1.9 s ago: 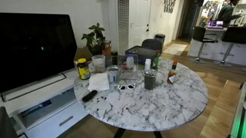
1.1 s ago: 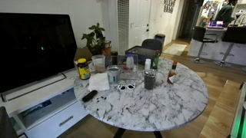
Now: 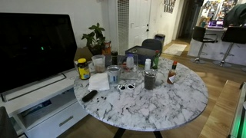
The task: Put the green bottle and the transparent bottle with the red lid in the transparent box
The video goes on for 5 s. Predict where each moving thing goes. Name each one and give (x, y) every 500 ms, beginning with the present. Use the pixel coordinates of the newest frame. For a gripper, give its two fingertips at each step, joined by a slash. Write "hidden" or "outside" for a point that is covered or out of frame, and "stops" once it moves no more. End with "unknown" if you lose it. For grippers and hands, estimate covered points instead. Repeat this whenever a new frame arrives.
gripper: (200, 6)/(200, 2) (200, 6)/(200, 2) (190, 13)/(184, 11) (177, 26)/(168, 27) (172, 32)/(163, 33) (170, 34)/(160, 35) (165, 47)/(155, 48) (166, 53)/(156, 54) (164, 54)/(155, 54) (162, 54)/(155, 54) (159, 55)/(156, 55)

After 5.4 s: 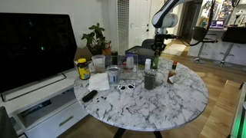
green bottle: (156, 61) (157, 60) (158, 60) (159, 49) (150, 34) (145, 36) (139, 38) (131, 47) (128, 53) (126, 58) (124, 61)
gripper: (159, 55)/(155, 55) (159, 57)/(156, 57) (161, 56)/(158, 56) (163, 45)/(160, 45) (154, 29)/(152, 30) (145, 29)/(143, 30) (144, 30)/(142, 31) (134, 41)/(133, 42) (130, 49)/(129, 50) (128, 52)/(127, 53) (127, 56)/(125, 57)

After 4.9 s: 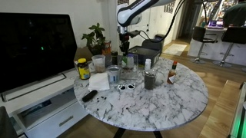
gripper: (127, 55)/(125, 56) (127, 57)/(125, 58) (127, 57)/(124, 59) (133, 51)/(128, 53) (146, 50)/(141, 51) (155, 54)/(147, 56) (168, 58)/(160, 60) (166, 57)/(158, 59) (171, 62)/(163, 65) (177, 66)/(168, 69) (178, 67)/(169, 69)

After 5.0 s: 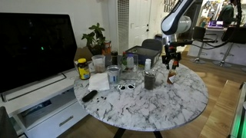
transparent bottle with red lid: (172, 74) (173, 74) (172, 71) (167, 63) (155, 55) (141, 48) (131, 54) (129, 60) (127, 62) (125, 65) (124, 66)
gripper: (178, 67)/(169, 69) (177, 69)/(173, 70) (176, 68)/(173, 69) (171, 58)/(168, 59) (159, 45)/(156, 45) (145, 42)/(142, 42) (134, 49)/(131, 49) (131, 54)/(128, 54) (128, 58)/(125, 59) (127, 61)/(124, 61) (127, 60)/(122, 62)

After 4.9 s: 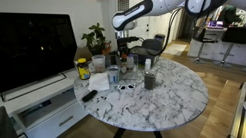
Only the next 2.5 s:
gripper: (126, 61)/(123, 62) (130, 57)/(121, 59) (132, 50)/(123, 53) (136, 45)/(126, 48) (139, 42)/(129, 45) (147, 43)/(140, 45)

